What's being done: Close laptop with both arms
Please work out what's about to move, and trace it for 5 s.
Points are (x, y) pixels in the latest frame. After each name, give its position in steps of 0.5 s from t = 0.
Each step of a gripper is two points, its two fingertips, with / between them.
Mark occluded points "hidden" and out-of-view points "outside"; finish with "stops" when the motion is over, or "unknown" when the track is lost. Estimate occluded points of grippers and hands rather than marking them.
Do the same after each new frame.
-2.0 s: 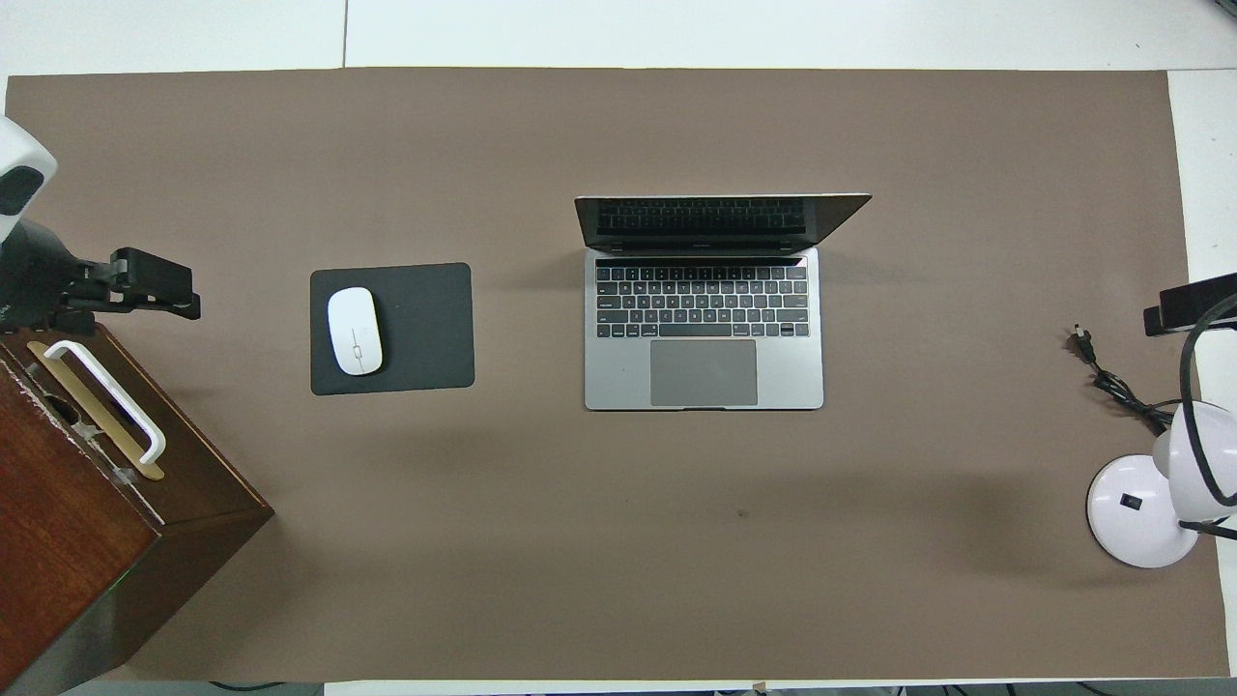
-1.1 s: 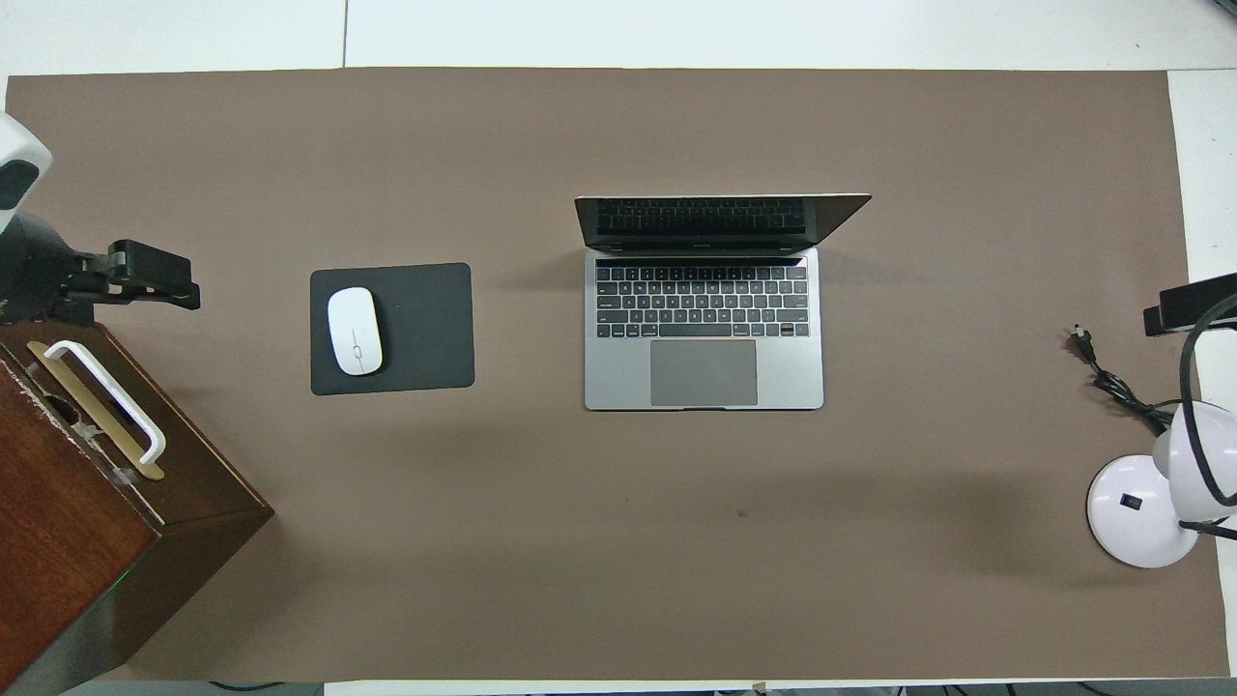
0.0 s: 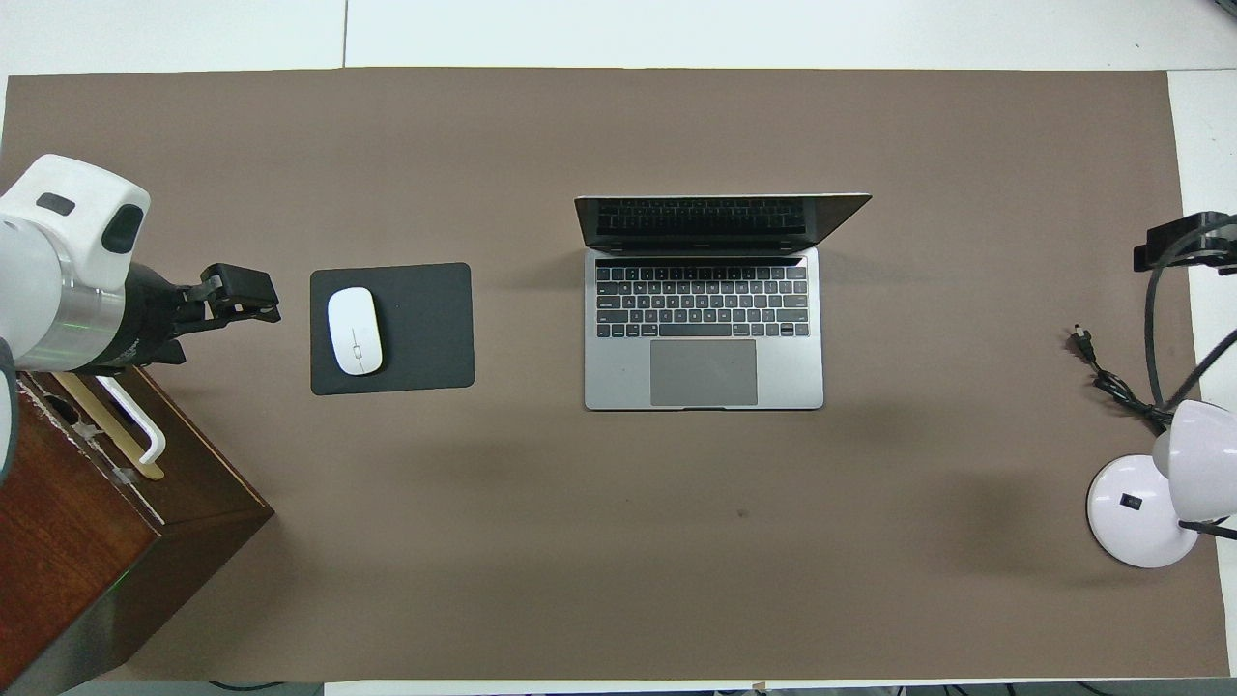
robot's left gripper: (266, 309)/(178, 348) (301, 303)/(229, 369) (350, 340)/(335, 370) (398, 358)/(398, 359) (485, 368)/(485, 369) (552, 375)/(553, 376) (574, 373)/(575, 373) (604, 371)/(605, 371) stops
robot's right gripper: (1228, 262)/(1143, 259) (1167, 146)/(1125, 145) (1040, 85)/(1039, 85) (906, 95)/(905, 95) (853, 105)/(852, 105) (791, 126)/(790, 126) (747, 151)/(747, 151) (725, 162)/(725, 162) (721, 169)/(720, 169) (732, 187)/(731, 187) (724, 214)/(724, 214)

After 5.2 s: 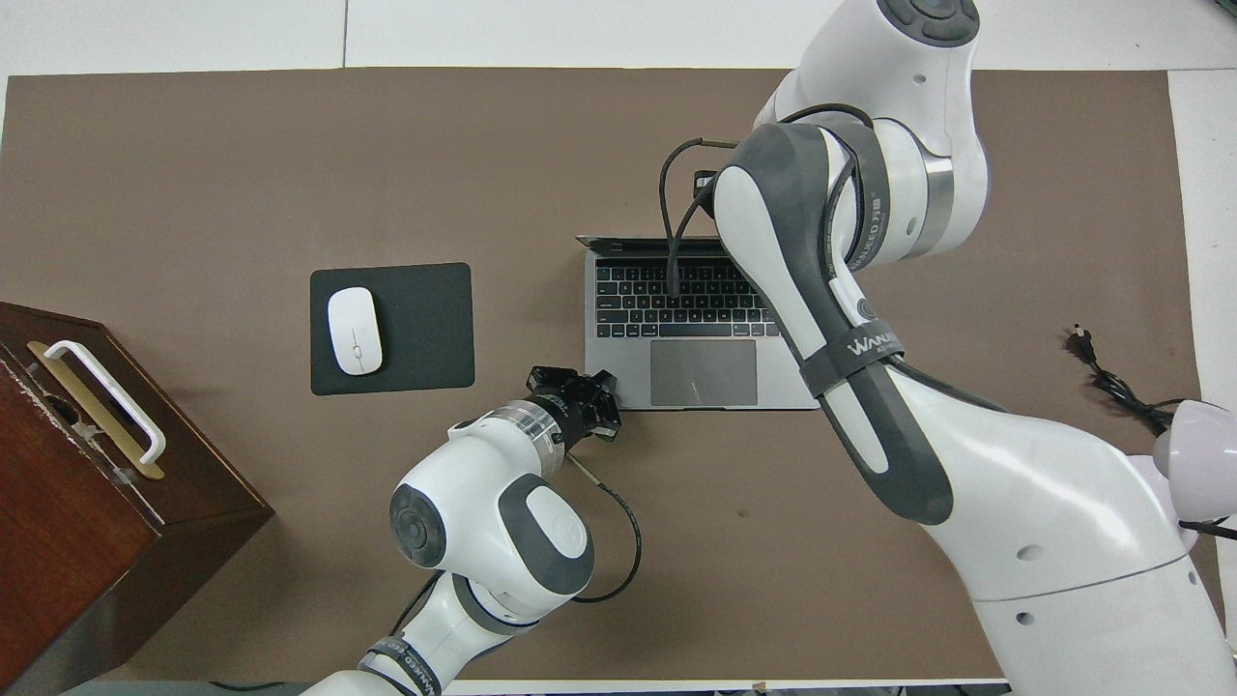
robot's right gripper: (726, 228)/(725, 228) (723, 265)/(722, 265) (736, 290)/(735, 289) (749, 304)/(748, 304) (752, 308)/(752, 308) (756, 312)/(755, 312) (755, 313)/(754, 313) (755, 317)/(754, 316) (757, 322)/(756, 322) stops

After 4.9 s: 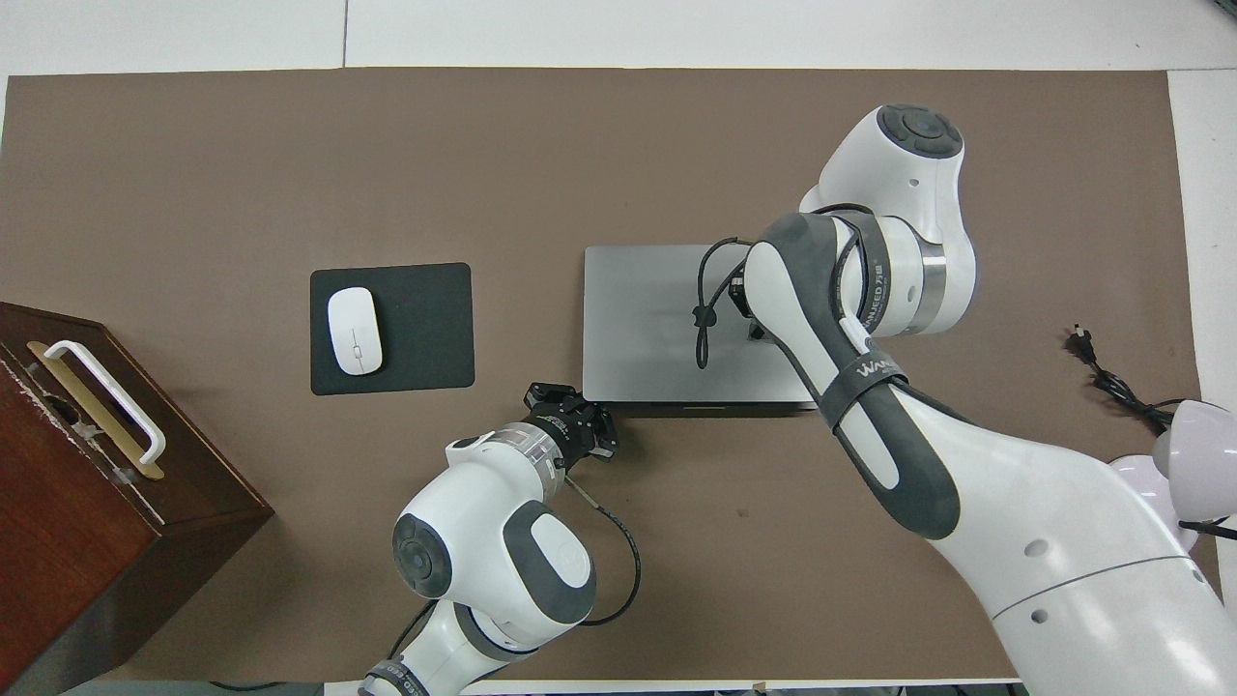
robot's left gripper: (600, 390)/(600, 390) (600, 390)/(600, 390) (600, 390)/(600, 390) (600, 390)/(600, 390) (597, 388)/(597, 388) (592, 393)/(592, 393) (594, 416)/(595, 416) (556, 395)/(557, 395) (494, 334)/(495, 334) (440, 266)/(441, 267) (407, 216)/(408, 217)
robot's right gripper: (756, 328)/(756, 328) (757, 328)/(756, 328) (756, 329)/(755, 329) (756, 329)/(755, 329) (758, 328)/(757, 328) (767, 320)/(766, 320) (788, 310)/(787, 310) (860, 289)/(860, 288) (953, 269)/(945, 269) (1088, 248)/(1009, 246) (1213, 219)/(1113, 210)

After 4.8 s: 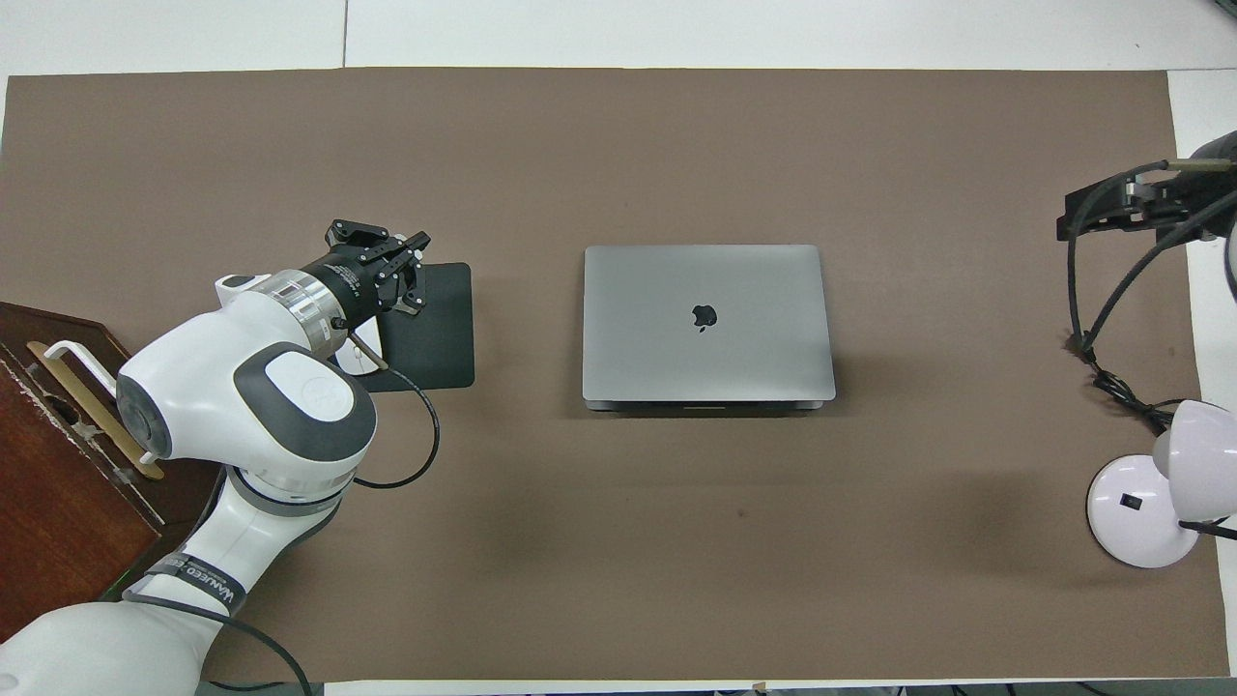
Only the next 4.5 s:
robot's left gripper: (418, 234)/(419, 235) (383, 193)/(383, 194) (377, 203)/(377, 203) (338, 263)/(338, 263) (270, 293)/(269, 294) (251, 307)/(206, 325) (223, 297)/(133, 329) (228, 313)/(137, 343) (227, 315)/(134, 339) (242, 326)/(149, 347)
robot's right gripper: (1157, 236)/(1062, 229) outside/(1171, 205) outside/(1210, 275) outside/(1199, 304) outside/(1200, 305) outside/(1201, 306) outside/(1201, 306) outside/(1211, 309) stops

